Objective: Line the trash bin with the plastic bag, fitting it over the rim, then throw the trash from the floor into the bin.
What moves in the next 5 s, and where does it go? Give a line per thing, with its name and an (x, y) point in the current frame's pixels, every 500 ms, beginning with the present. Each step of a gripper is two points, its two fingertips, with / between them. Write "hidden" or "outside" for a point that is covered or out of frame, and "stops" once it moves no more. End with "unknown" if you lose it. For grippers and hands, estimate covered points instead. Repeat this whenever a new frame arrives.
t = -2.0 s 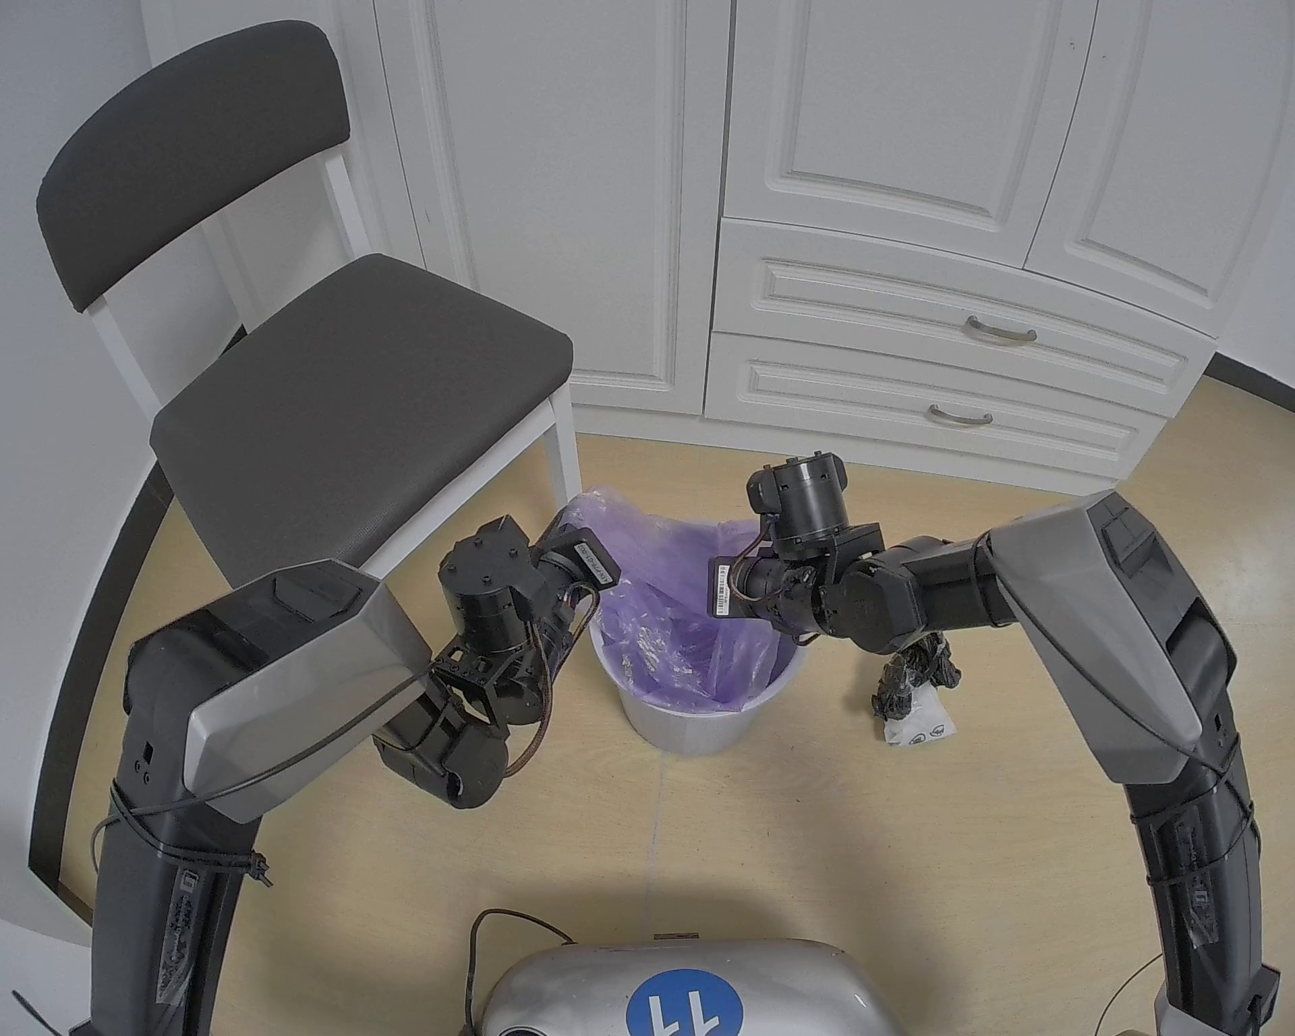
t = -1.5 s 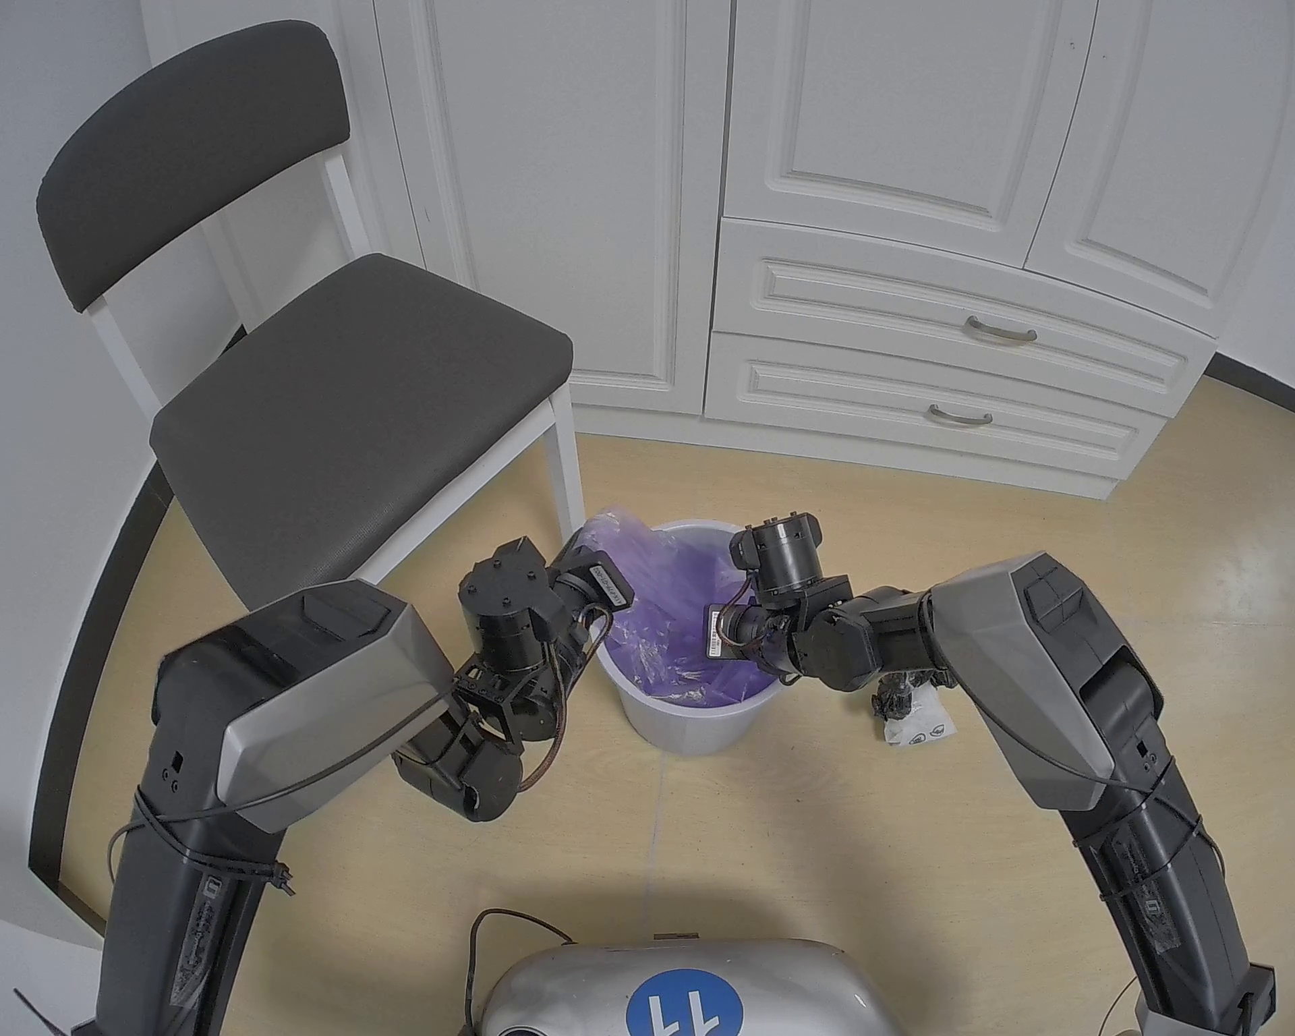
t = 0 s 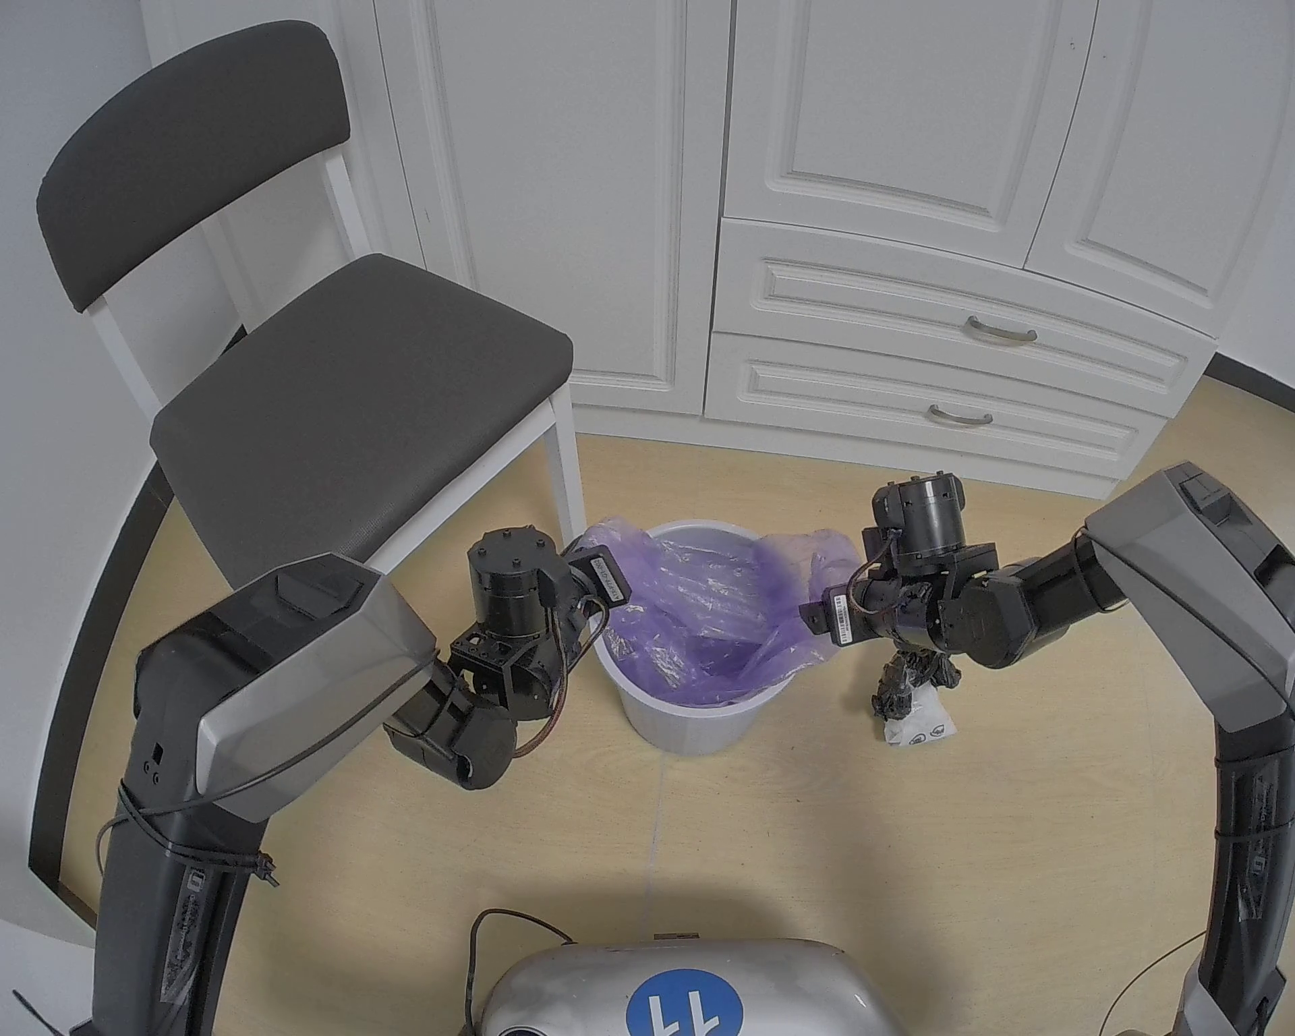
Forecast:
robot's left gripper: (584, 541)/(589, 540) (568, 541)/(572, 539) (526, 560)/(530, 559) (537, 569)/(541, 567) (541, 570)/(546, 568) (538, 565)/(543, 564) (537, 564)/(542, 563) (538, 564)/(543, 562) (540, 561)/(544, 559) (552, 550)/(557, 549) (552, 543)/(557, 541)
robot's right gripper: (811, 609)/(896, 587) (844, 596)/(927, 570) (876, 619)/(954, 600) (829, 589)/(913, 565) (742, 556)/(827, 501) (713, 617)/(785, 549) (715, 658)/(784, 587) (698, 624)/(762, 567) (740, 514)/(745, 511) (703, 515)/(781, 469) (737, 587)/(813, 519)

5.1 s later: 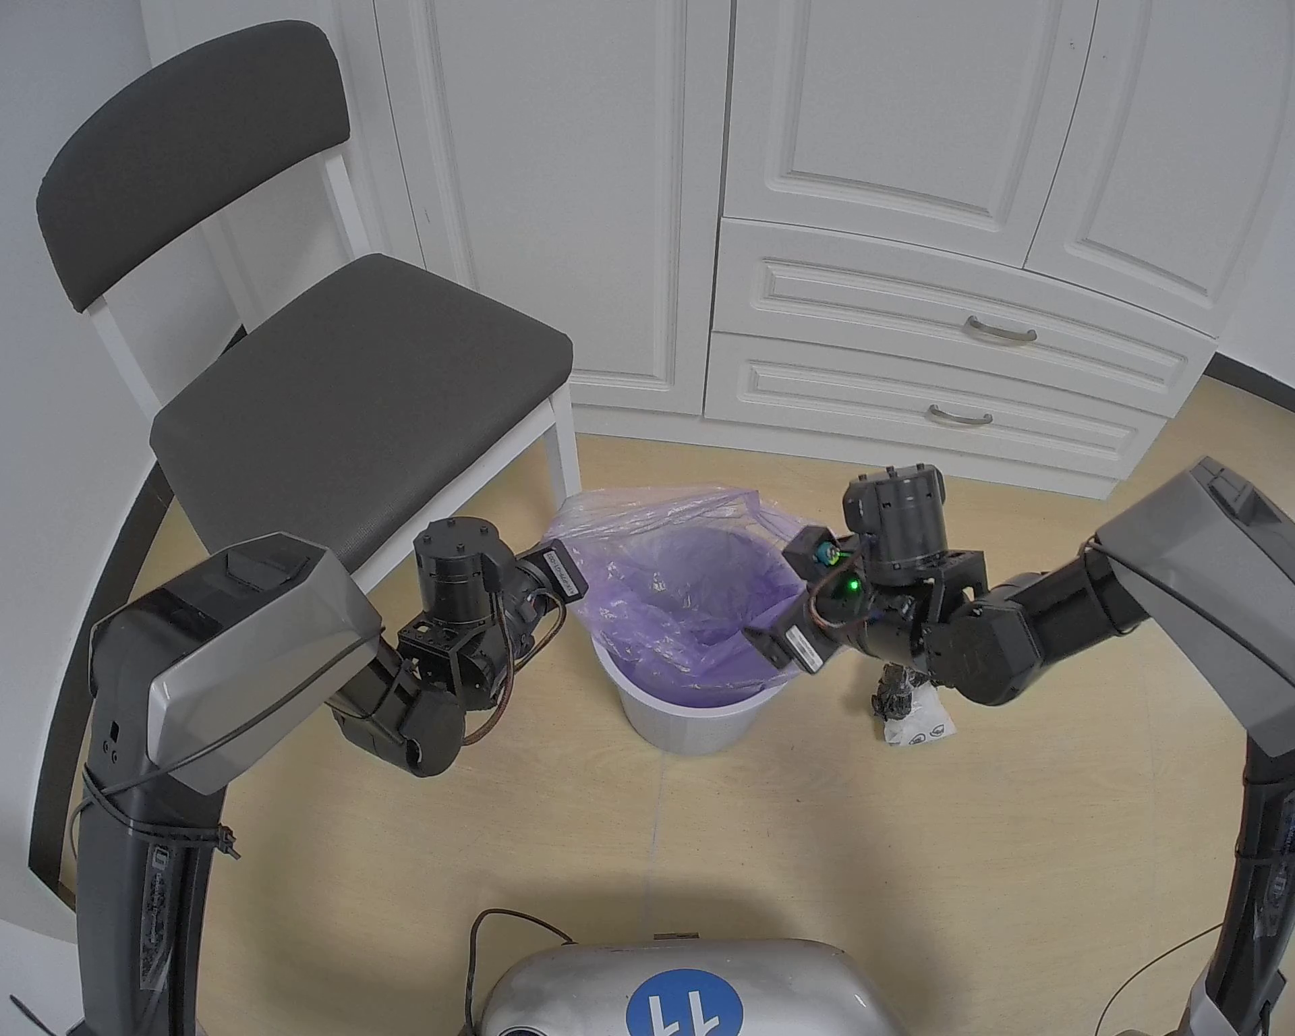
purple plastic bag: (704, 595) (702, 593) (702, 593) (700, 593) (698, 593) (698, 598) (708, 614) (725, 641) (733, 663) stops
robot's left gripper: (552, 541)/(556, 540) (548, 531)/(552, 529) (546, 526)/(550, 524) (544, 523)/(548, 521) (543, 519)/(547, 517) (539, 526)/(543, 524) (535, 545)/(539, 543) (538, 619)/(542, 618) (526, 667)/(530, 666) (533, 681)/(537, 681) (534, 674)/(538, 673)
robot's right gripper: (752, 630)/(823, 554) (759, 629)/(826, 551) (756, 641)/(835, 585) (742, 647)/(819, 597) (780, 606)/(786, 603) (787, 593)/(792, 591) (833, 671)/(838, 667) (805, 747)/(810, 743) (832, 785)/(836, 782) (821, 780)/(830, 773) (814, 765)/(892, 690)

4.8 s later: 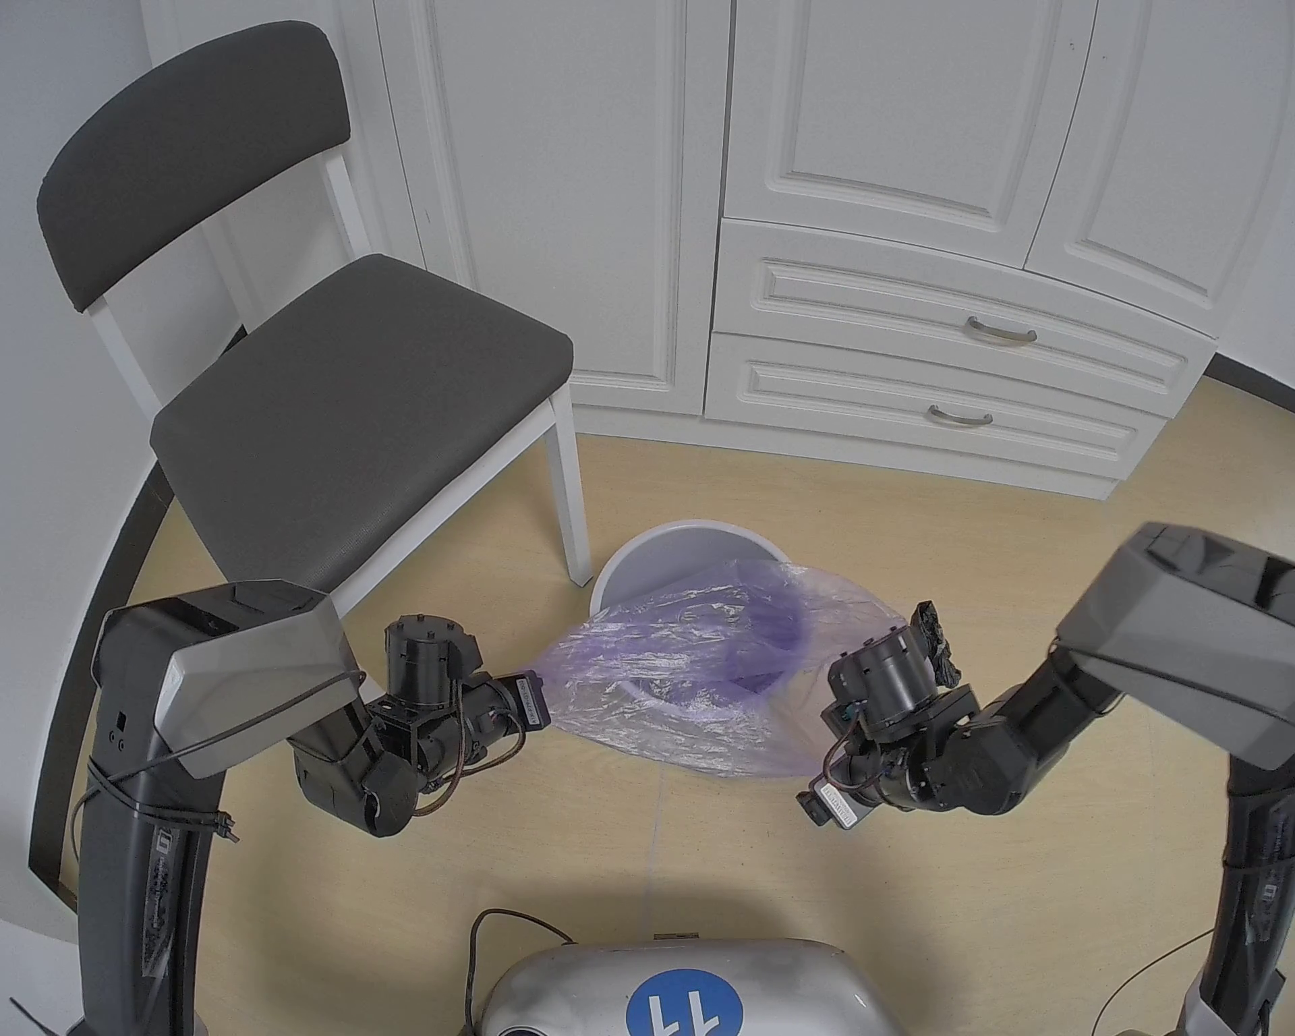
purple plastic bag: (736, 668) (735, 670) (735, 670) (728, 652) (726, 623) (732, 625) (736, 633) (736, 633) (736, 633) (739, 633) (749, 618)
robot's left gripper: (534, 679)/(539, 678) (535, 669)/(539, 668) (536, 664)/(541, 663) (536, 667)/(541, 666) (537, 659)/(542, 658) (502, 676)/(581, 669) (471, 675)/(561, 710) (514, 659)/(606, 709) (596, 576)/(672, 651) (592, 601)/(660, 672) (622, 599)/(627, 602)
robot's right gripper: (808, 796)/(883, 732) (776, 679)/(862, 607) (751, 593)/(834, 543) (758, 530)/(839, 499) (757, 433)/(849, 417) (787, 583)/(875, 536) (840, 628)/(938, 579) (839, 670)/(933, 622) (871, 647)/(964, 603) stops

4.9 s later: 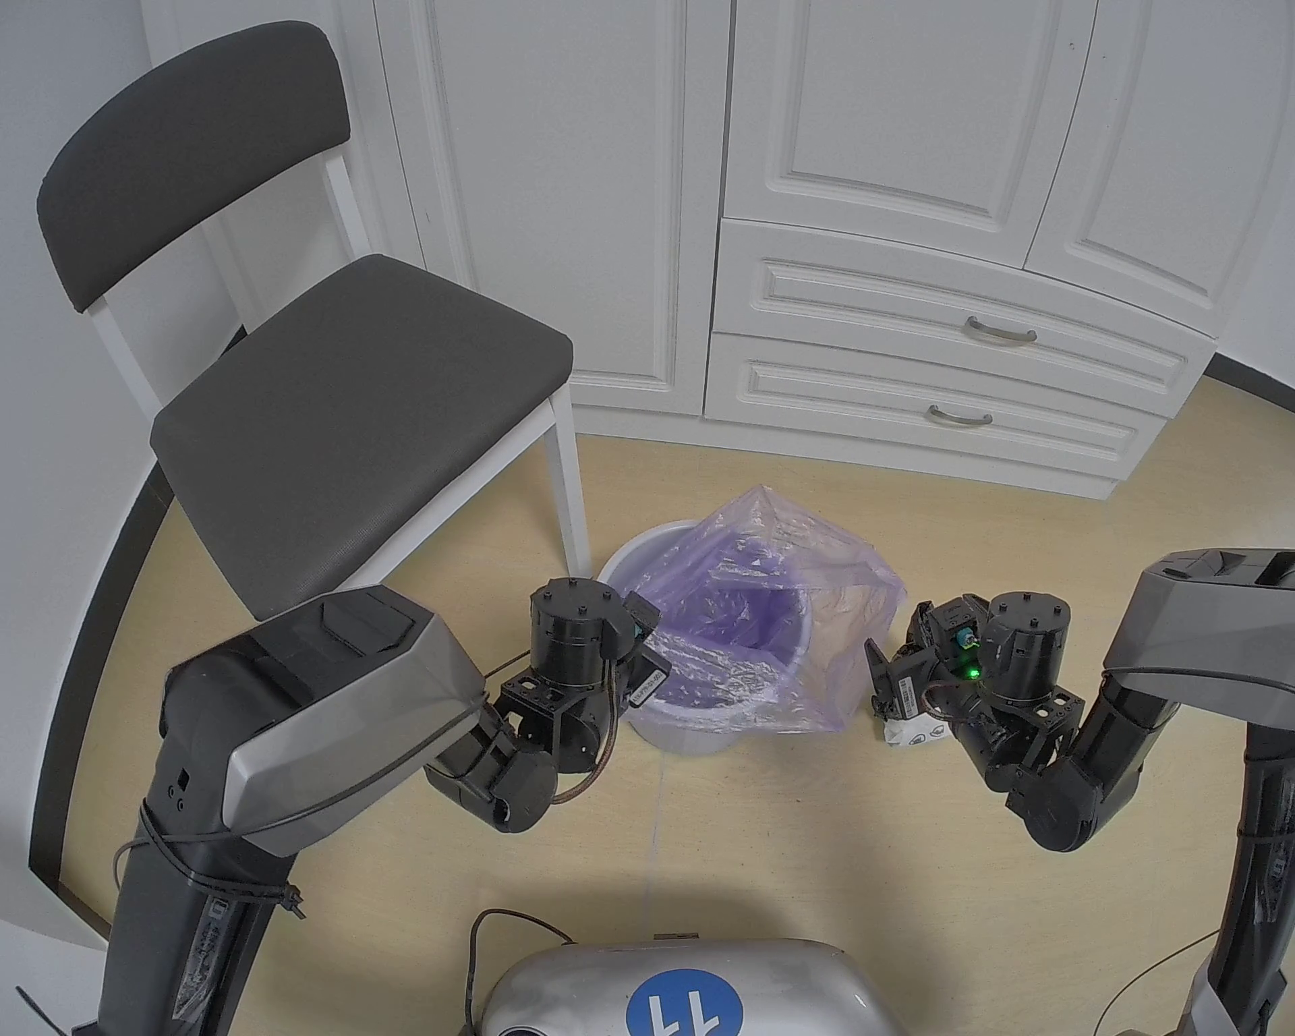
purple plastic bag: (749, 617) (749, 619) (728, 613) (715, 605) (712, 600) (713, 601) (712, 605) (710, 619) (714, 647) stops
robot's left gripper: (621, 603)/(627, 607) (624, 592)/(630, 594) (588, 523)/(592, 522) (569, 508)/(573, 506) (565, 522)/(569, 520) (524, 574)/(609, 543) (494, 636)/(591, 632) (474, 691)/(564, 695) (480, 714)/(567, 720) (475, 733)/(566, 743) (473, 720)/(571, 734)
robot's right gripper: (874, 642)/(965, 601) (856, 644)/(947, 603) (835, 620)/(926, 587) (818, 576)/(907, 559) (821, 517)/(905, 521) (825, 527)/(909, 530) (830, 598)/(914, 585) (846, 654)/(928, 632) (849, 680)/(928, 657) (849, 680)/(928, 641) (855, 679)/(940, 630)

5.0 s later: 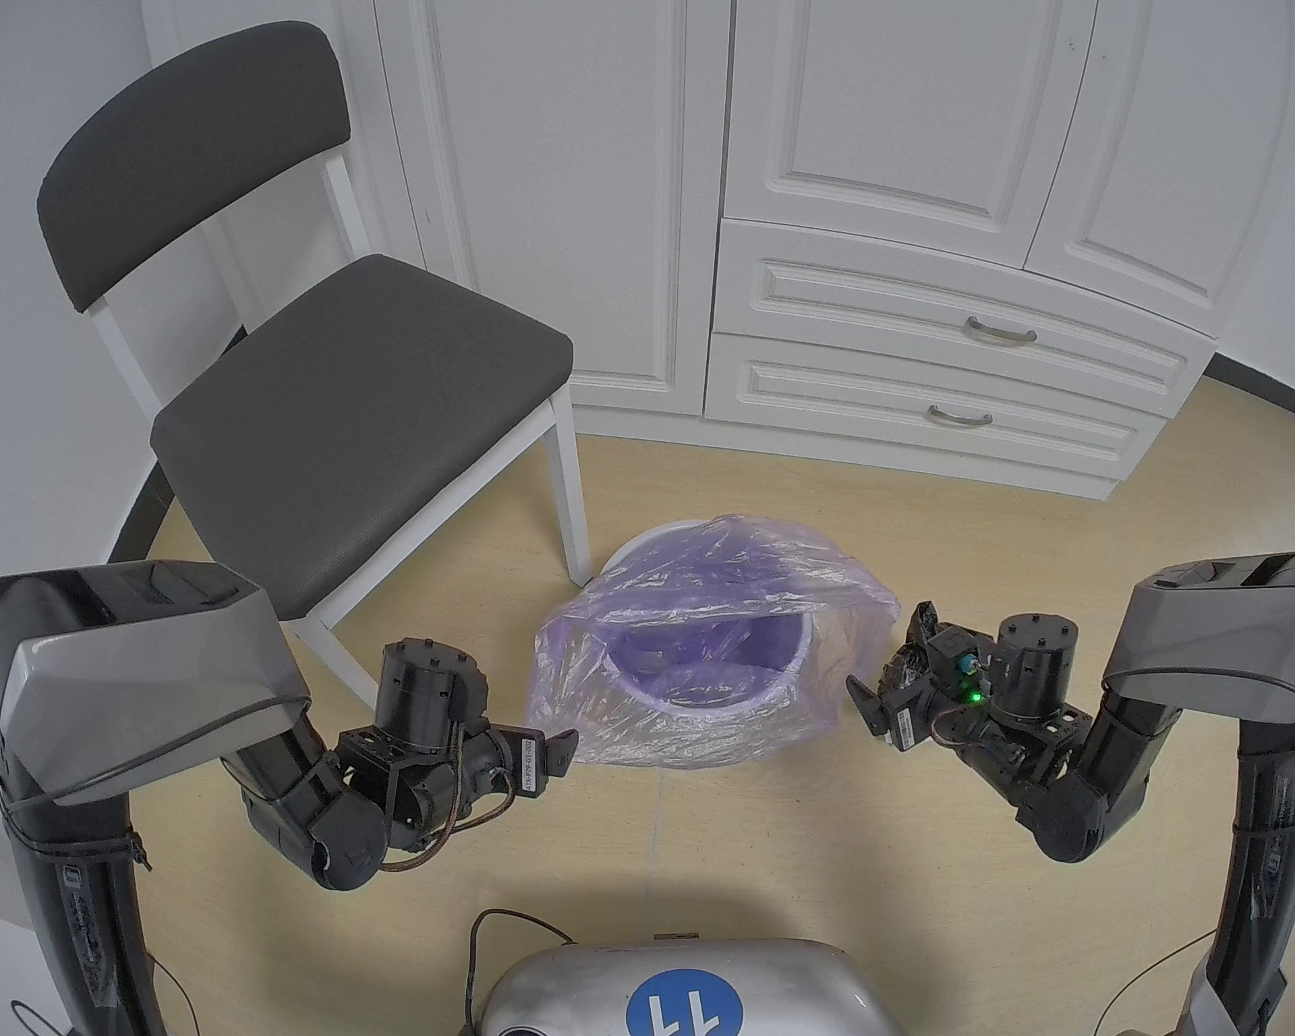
purple plastic bag: (710, 645) (710, 645) (710, 647) (714, 640) (714, 632) (709, 623) (703, 614) (696, 605) (699, 602) (701, 600) (698, 611)
robot's left gripper: (473, 720)/(571, 734) (485, 718)/(579, 729) (492, 723)/(583, 731) (497, 706)/(592, 714) (543, 673)/(644, 696) (547, 629)/(647, 646) (504, 575)/(602, 578) (497, 545)/(590, 539) (482, 538)/(570, 526) (497, 509)/(582, 494) (504, 538)/(586, 526)
robot's right gripper: (855, 679)/(940, 630) (750, 600)/(828, 532) (732, 646)/(792, 575) (744, 569)/(814, 510) (738, 521)/(816, 465) (734, 460)/(824, 420) (745, 500)/(831, 455) (771, 564)/(854, 510) (808, 515)/(893, 483) (813, 488)/(900, 466) (797, 527)/(878, 512)

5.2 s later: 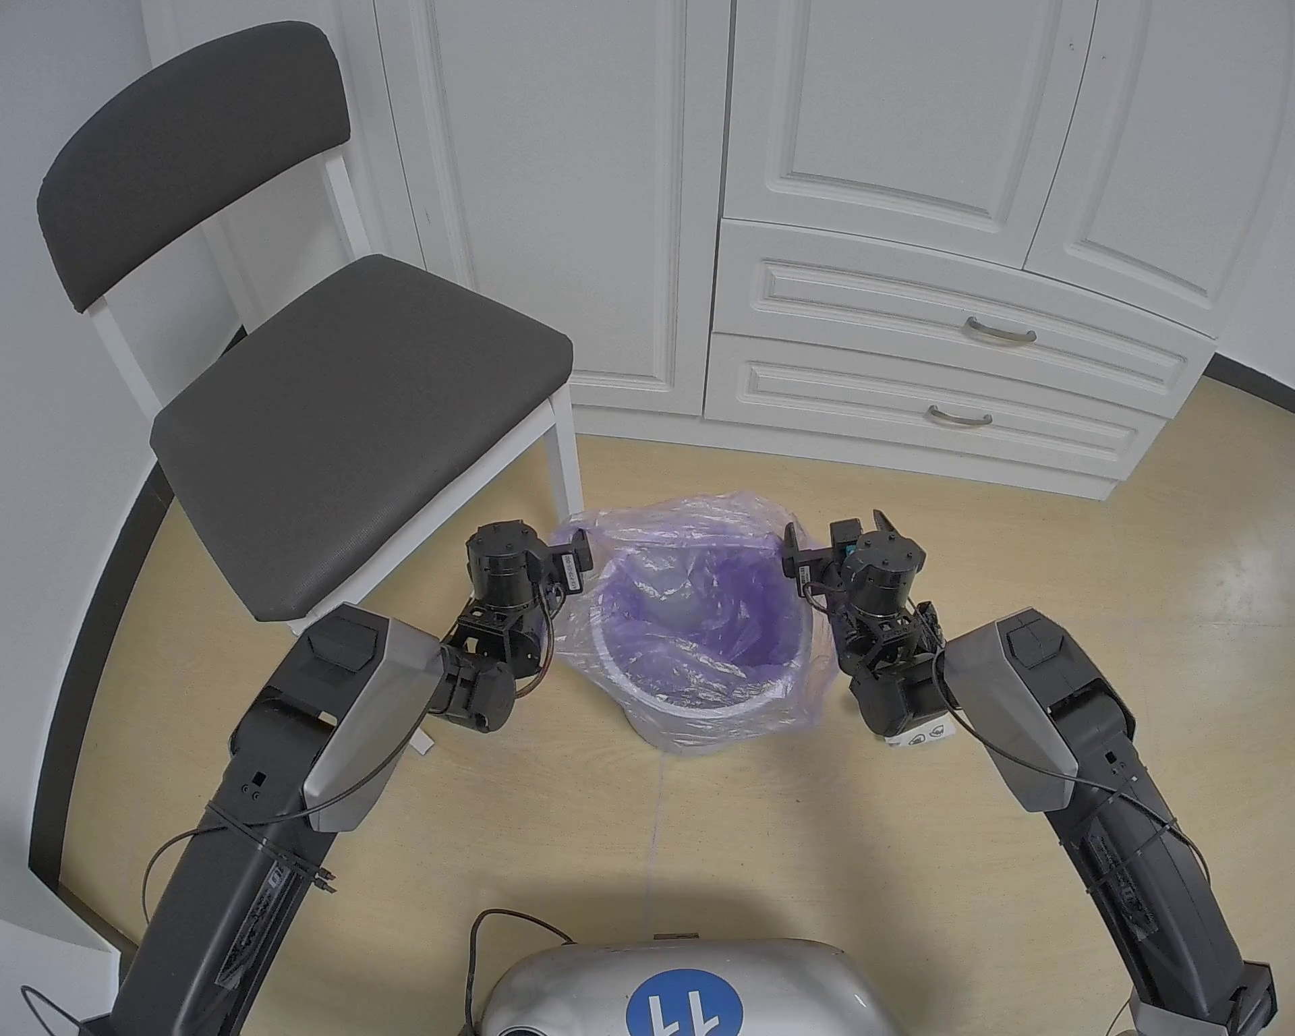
robot's left gripper: (497, 541)/(577, 528) (494, 548)/(575, 532) (486, 553)/(571, 538) (487, 513)/(573, 494) (492, 553)/(580, 540) (493, 589)/(584, 585) (482, 565)/(575, 558) (481, 574)/(582, 573) (488, 562)/(600, 565) (488, 525)/(604, 527) (505, 617)/(612, 637)
robot's right gripper: (791, 538)/(870, 523) (793, 535)/(874, 523) (780, 579)/(864, 557) (807, 478)/(894, 467) (781, 549)/(870, 525) (747, 597)/(830, 561) (765, 519)/(851, 496) (769, 519)/(860, 499) (790, 560)/(889, 530) (779, 574)/(877, 542) (779, 614)/(871, 575)

